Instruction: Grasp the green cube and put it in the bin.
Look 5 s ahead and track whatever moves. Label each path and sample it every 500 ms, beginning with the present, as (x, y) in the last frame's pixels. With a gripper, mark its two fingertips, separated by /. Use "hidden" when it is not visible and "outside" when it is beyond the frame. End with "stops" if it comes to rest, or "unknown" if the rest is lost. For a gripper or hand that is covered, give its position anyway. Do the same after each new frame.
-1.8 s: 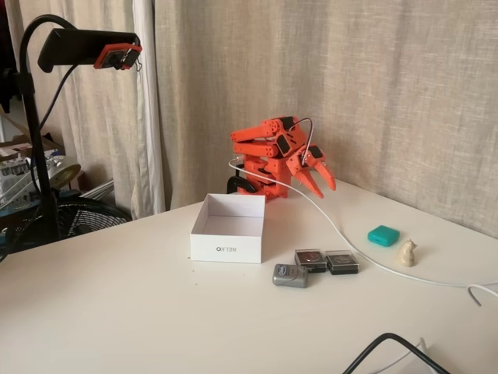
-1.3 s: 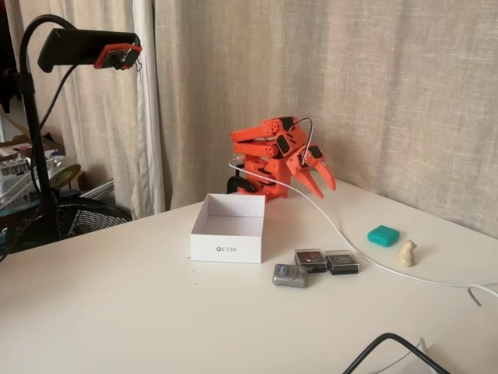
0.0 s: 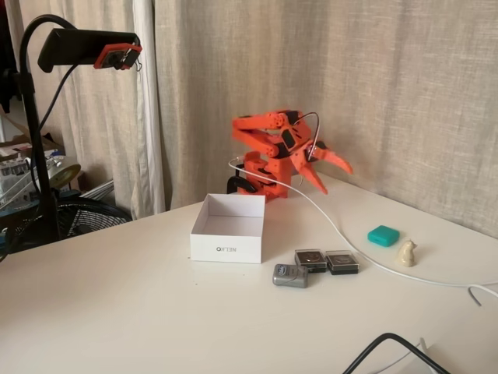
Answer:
teal green cube: (384, 235) (384, 235) (384, 235) (384, 235) (384, 235) (384, 235) (376, 234) (371, 233) (370, 232) (369, 232) (361, 206)
gripper: (326, 193)/(351, 179) (333, 203)/(367, 198) (353, 215)/(393, 220) (356, 231)/(396, 242) (360, 228)/(401, 239) (362, 233)/(404, 244) (359, 233)/(394, 245) (354, 234)/(379, 243) (355, 234)/(373, 241) (357, 235)/(375, 241) (368, 219)/(372, 219)

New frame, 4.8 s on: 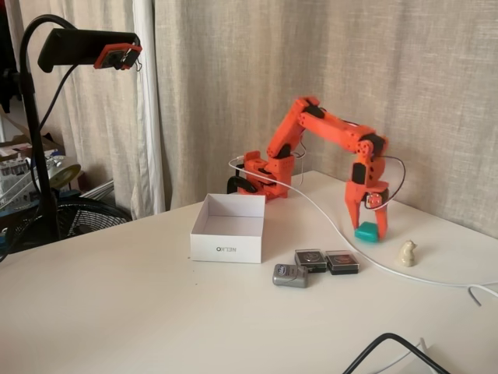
teal green cube: (367, 232) (344, 178) (292, 176) (267, 201) (242, 227) (253, 226) (243, 228) stops
gripper: (360, 232)/(379, 238) (368, 195)/(368, 195) (279, 198)/(279, 198) (203, 226)/(205, 227) (240, 222)/(262, 216) (253, 225)/(280, 214) (240, 220)/(264, 204) (255, 215)/(284, 199) (335, 157)/(371, 116) (335, 168)/(364, 129) (319, 191)/(356, 171)

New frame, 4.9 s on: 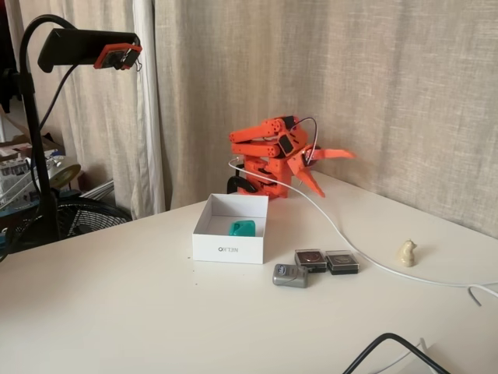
gripper: (321, 190)/(358, 169) (320, 198)/(327, 195) (320, 197)/(320, 197) stops

